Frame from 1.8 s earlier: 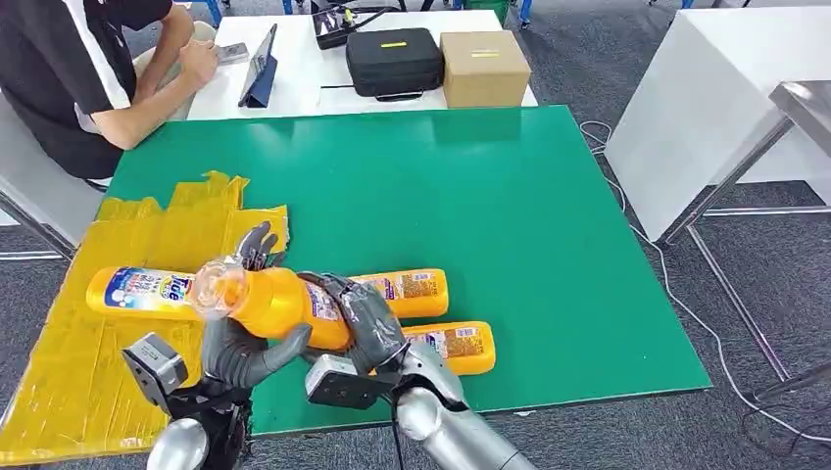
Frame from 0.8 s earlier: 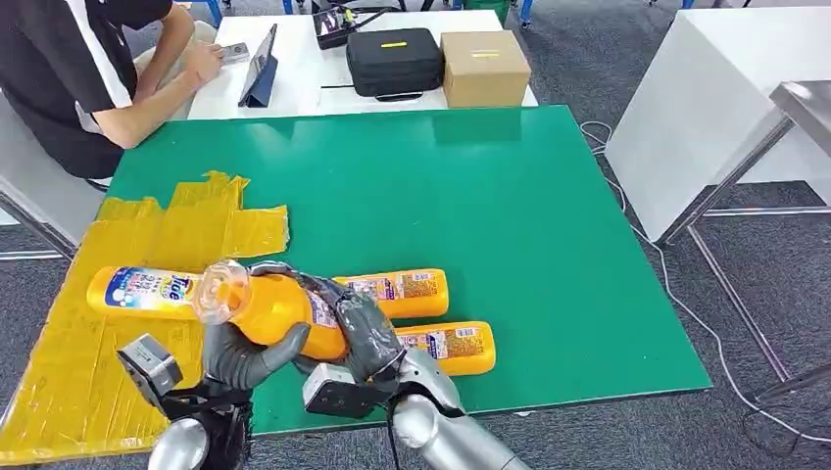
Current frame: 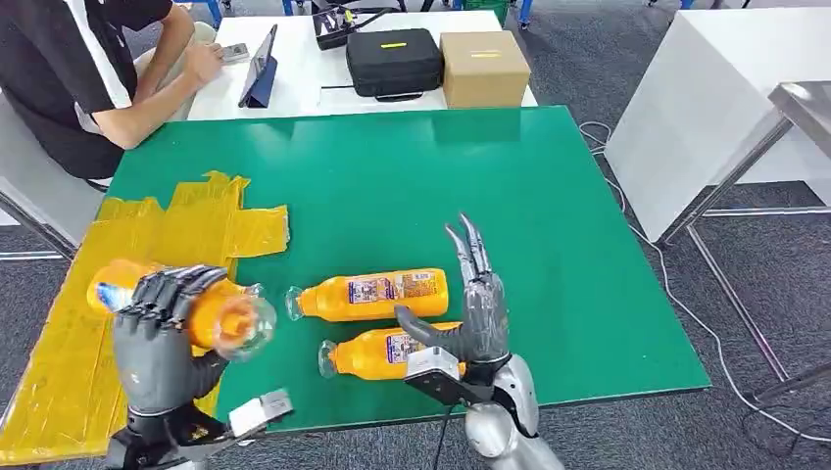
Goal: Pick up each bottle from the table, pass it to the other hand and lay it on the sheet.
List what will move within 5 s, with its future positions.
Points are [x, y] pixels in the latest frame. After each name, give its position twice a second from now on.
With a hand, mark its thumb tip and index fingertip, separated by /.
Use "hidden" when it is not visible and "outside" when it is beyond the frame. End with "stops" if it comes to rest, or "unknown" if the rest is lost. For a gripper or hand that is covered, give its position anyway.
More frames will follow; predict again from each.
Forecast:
orange detergent bottle: [170, 293] [170, 293] [171, 292] [173, 286] [178, 273] [185, 231] [192, 189] [205, 154] [222, 124] [235, 100] [235, 100]
orange detergent bottle: [192, 308] [130, 286] [109, 272] [221, 287] [206, 289] [186, 293] [166, 297] [160, 297] [162, 295] [165, 294] [171, 296]
left robot hand: [223, 354]/[227, 273] [174, 331]/[186, 254] [163, 312]/[182, 245] [273, 310]/[292, 268] [261, 301]/[273, 253] [243, 301]/[253, 253] [225, 301]/[234, 252] [219, 300]/[227, 251] [220, 298]/[229, 249] [222, 298]/[228, 248] [226, 306]/[219, 249]
right robot hand: [397, 310]/[447, 226] [399, 310]/[448, 227] [402, 311]/[449, 231] [404, 318]/[447, 239] [405, 320]/[444, 240] [406, 325]/[443, 245] [406, 329]/[443, 250] [406, 333]/[441, 254] [406, 336]/[438, 259] [406, 340]/[435, 262] [403, 343]/[431, 264]
human hand on the left: [210, 45]/[223, 49] [210, 61]/[230, 70] [194, 69]/[212, 77] [112, 90]/[120, 71] [59, 222]/[121, 192] [107, 187]/[141, 177] [155, 152]/[161, 163] [188, 133]/[190, 152] [210, 126]/[224, 143] [223, 109]/[245, 123] [197, 51]/[210, 55]
human hand on the right: [140, 96]/[132, 106] [139, 95]/[132, 106] [135, 95]/[127, 104] [125, 93]/[112, 98] [127, 93]/[116, 97] [128, 93]/[117, 97] [129, 93]/[118, 97] stops

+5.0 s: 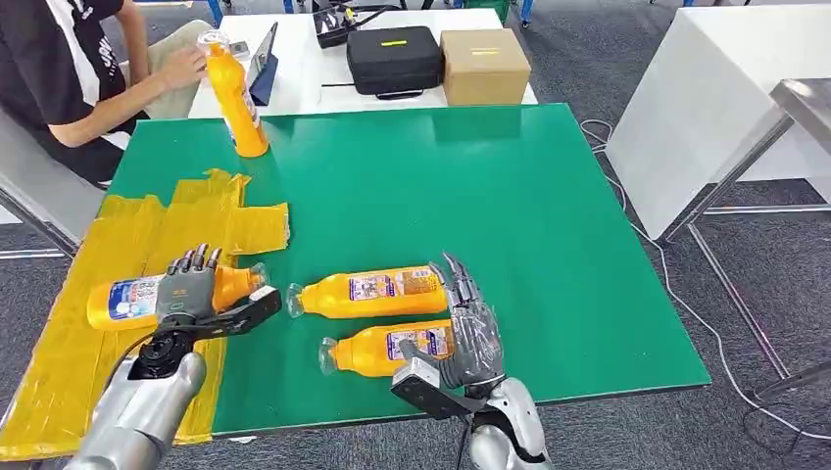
orange detergent bottle: [171, 296] [171, 296] [171, 296] [171, 296] [171, 296] [171, 296] [171, 296] [173, 272] [177, 211] [181, 151] [183, 114]
left robot hand: [226, 306]/[219, 249] [239, 278]/[231, 197] [268, 294]/[235, 204] [296, 313]/[251, 217] [313, 327]/[273, 234] [316, 330]/[278, 238] [321, 330]/[285, 239] [324, 328]/[289, 239] [324, 323]/[288, 235] [324, 318]/[286, 231] [321, 315]/[282, 227]
right robot hand: [403, 343]/[431, 264] [406, 344]/[436, 267] [426, 321]/[441, 244] [442, 284]/[450, 207] [436, 255]/[442, 182] [411, 267]/[409, 201] [393, 274]/[390, 213] [383, 282]/[382, 225] [388, 288]/[390, 234] [392, 295]/[398, 244] [397, 296]/[405, 248]
human hand on the left: [197, 51]/[210, 55] [200, 51]/[212, 55] [198, 51]/[211, 55] [197, 50]/[210, 53] [196, 48]/[209, 52] [186, 65]/[200, 69] [162, 109]/[178, 110] [148, 129]/[164, 131] [149, 114]/[161, 119] [150, 100]/[159, 108] [157, 85]/[164, 95]

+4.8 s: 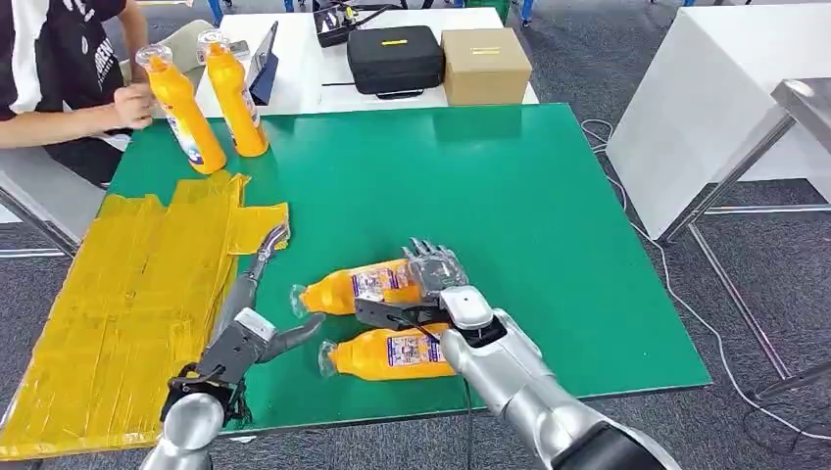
orange detergent bottle: [374, 286] [374, 277] [374, 269] [374, 261] [367, 215] [362, 209] [325, 229] [318, 226] [308, 232] [292, 226] [277, 236]
left robot hand: [323, 316]/[286, 229] [317, 314]/[276, 225] [310, 312]/[266, 222] [304, 310]/[256, 218] [278, 295]/[252, 228] [238, 258]/[240, 232] [253, 248]/[255, 223] [265, 251]/[264, 225] [277, 254]/[265, 238] [286, 266]/[262, 238] [290, 275]/[266, 248]
right robot hand: [395, 299]/[403, 249] [400, 293]/[408, 246] [405, 287]/[413, 242] [410, 280]/[418, 239] [401, 262]/[419, 208] [379, 267]/[408, 209] [349, 282]/[371, 221] [347, 279]/[367, 218] [344, 287]/[360, 225] [332, 279]/[347, 225] [320, 286]/[334, 230]
human hand on the left: [151, 91]/[157, 101] [166, 77]/[175, 85] [182, 62]/[193, 68] [197, 48]/[210, 52] stops

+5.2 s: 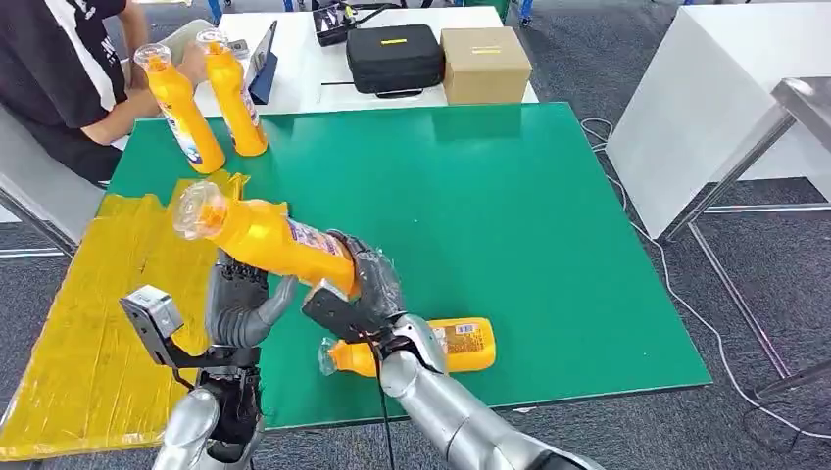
orange detergent bottle: [271, 240] [247, 263] [223, 286] [214, 289] [190, 285] [123, 289] [196, 275] [211, 286] [194, 298] stops
left robot hand: [292, 279]/[267, 252] [276, 284]/[252, 246] [259, 289]/[237, 240] [253, 289]/[248, 260] [234, 280]/[219, 252] [182, 276]/[124, 239] [233, 297]/[232, 237] [240, 301]/[249, 253] [222, 312]/[227, 260] [229, 305]/[215, 251] [262, 295]/[227, 239]
right robot hand: [316, 288]/[328, 232] [302, 309]/[306, 249] [288, 330]/[284, 265] [284, 333]/[279, 266] [298, 325]/[307, 245] [355, 299]/[399, 215] [367, 312]/[423, 223] [344, 340]/[392, 251] [325, 373]/[350, 280] [331, 372]/[349, 277] [386, 356]/[387, 273]

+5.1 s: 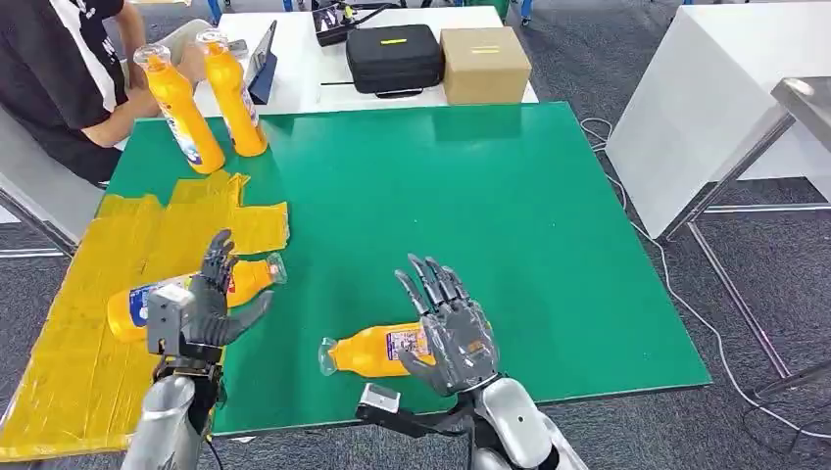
orange detergent bottle: [191, 296] [191, 296] [191, 296] [191, 296] [191, 296] [195, 296] [164, 291] [151, 236] [138, 180] [127, 136] [127, 136]
orange detergent bottle: [412, 349] [412, 349] [411, 346] [409, 333] [408, 323] [418, 286] [418, 278] [400, 269] [382, 260] [361, 257] [330, 276]
left robot hand: [270, 293]/[231, 236] [257, 316]/[224, 236] [242, 334]/[222, 241] [219, 335]/[236, 258] [210, 321]/[222, 252] [212, 312]/[227, 240] [217, 312]/[232, 245] [250, 315]/[252, 240] [283, 319]/[272, 235] [313, 323]/[290, 231] [332, 328]/[300, 233]
right robot hand: [400, 353]/[396, 273] [415, 358]/[408, 279] [425, 362]/[417, 286] [418, 361]/[417, 290] [415, 348]/[414, 280] [421, 306]/[425, 265] [423, 305]/[435, 262] [405, 303]/[421, 254] [387, 301]/[408, 246] [368, 303]/[391, 241] [345, 321]/[361, 254]
human hand on the left: [195, 45]/[208, 49] [195, 45]/[208, 49] [195, 45]/[208, 49] [192, 44]/[205, 48] [147, 49]/[158, 51] [153, 264]/[127, 293] [138, 257]/[112, 305] [141, 195]/[130, 230] [145, 133]/[148, 154] [152, 79]/[166, 89] [174, 59]/[187, 66]

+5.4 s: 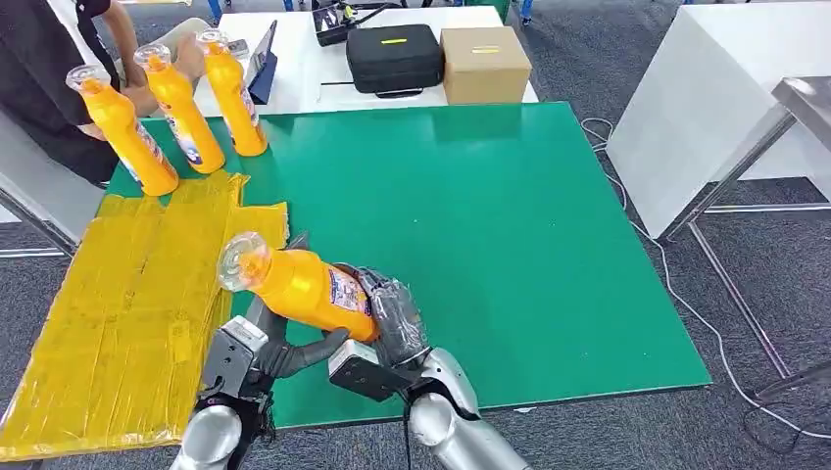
orange detergent bottle: [305, 291] [288, 299] [278, 302] [281, 302] [282, 306] [265, 315] [231, 317] [218, 316] [206, 311] [194, 306] [187, 302]
left robot hand: [347, 332]/[308, 234] [333, 330]/[309, 244] [314, 320]/[311, 252] [312, 317]/[312, 254] [315, 316]/[313, 272] [296, 316]/[284, 280] [257, 326]/[245, 280] [234, 346]/[232, 275] [227, 335]/[228, 272] [220, 324]/[224, 268] [216, 317]/[222, 266]
right robot hand: [327, 335]/[336, 265] [317, 342]/[317, 272] [309, 346]/[305, 275] [309, 346]/[307, 274] [312, 353]/[307, 277] [331, 366]/[328, 278] [370, 356]/[395, 270] [398, 348]/[433, 264] [392, 357]/[424, 271] [386, 366]/[414, 278] [383, 371]/[409, 282]

